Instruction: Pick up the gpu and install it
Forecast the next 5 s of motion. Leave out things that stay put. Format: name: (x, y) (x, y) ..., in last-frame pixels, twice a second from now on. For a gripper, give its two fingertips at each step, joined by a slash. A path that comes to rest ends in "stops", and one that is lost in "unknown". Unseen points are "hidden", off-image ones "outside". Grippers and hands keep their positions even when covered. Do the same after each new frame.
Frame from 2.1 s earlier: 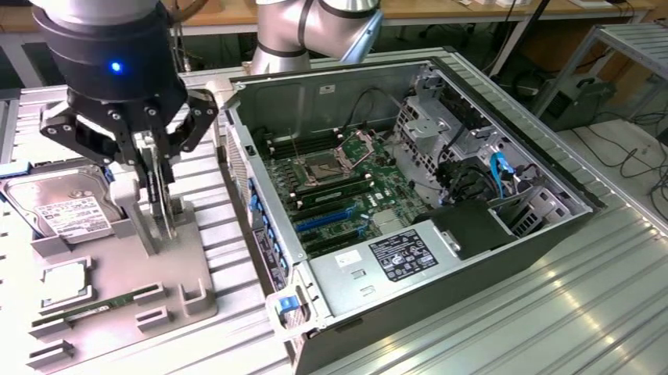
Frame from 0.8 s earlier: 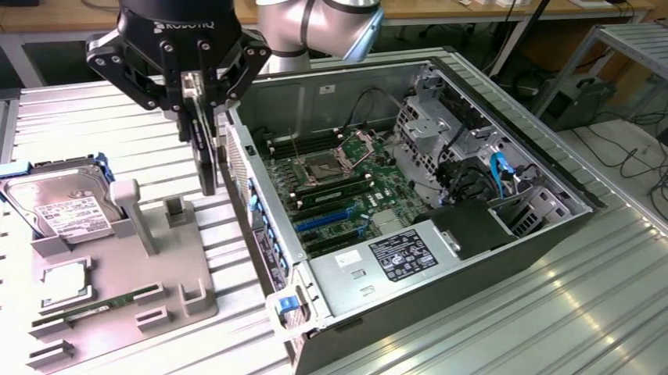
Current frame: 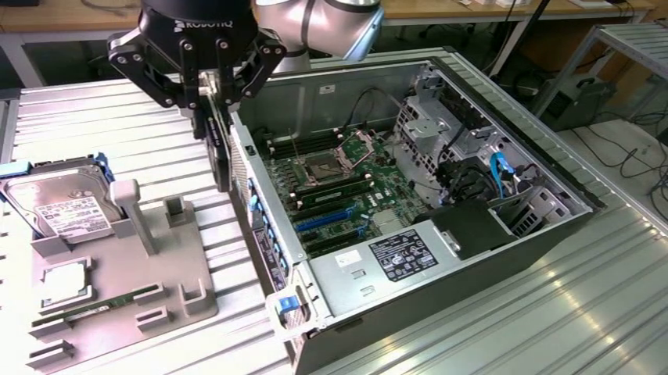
graphics card: (216, 131) (222, 130) (231, 129) (239, 127) (244, 126) (255, 125) (264, 123) (273, 122) (282, 120) (294, 119) (305, 117)
gripper: (221, 131)/(203, 134) (227, 130)/(209, 132) (235, 128)/(218, 131) (242, 127)/(225, 130) (248, 126)/(232, 129) (258, 124)/(241, 127) (265, 123)/(249, 126) (272, 122)/(256, 124) (280, 121)/(264, 123) (290, 119)/(275, 121) (304, 117)/(289, 119)

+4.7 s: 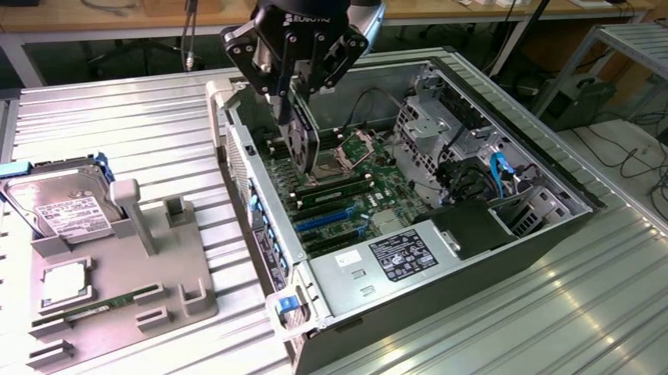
graphics card: (299, 119) (309, 117) (319, 115) (326, 114) (331, 114) (339, 113) (348, 111) (356, 109) (367, 108) (376, 106) (383, 105)
gripper: (296, 118)/(280, 120) (307, 116)/(292, 118) (315, 115)/(300, 118) (323, 114)/(309, 117) (328, 114)/(314, 117) (337, 112)/(323, 115) (347, 111)/(333, 113) (356, 110)/(343, 112) (367, 110)/(354, 111) (380, 108)/(368, 110) (384, 107)/(373, 109)

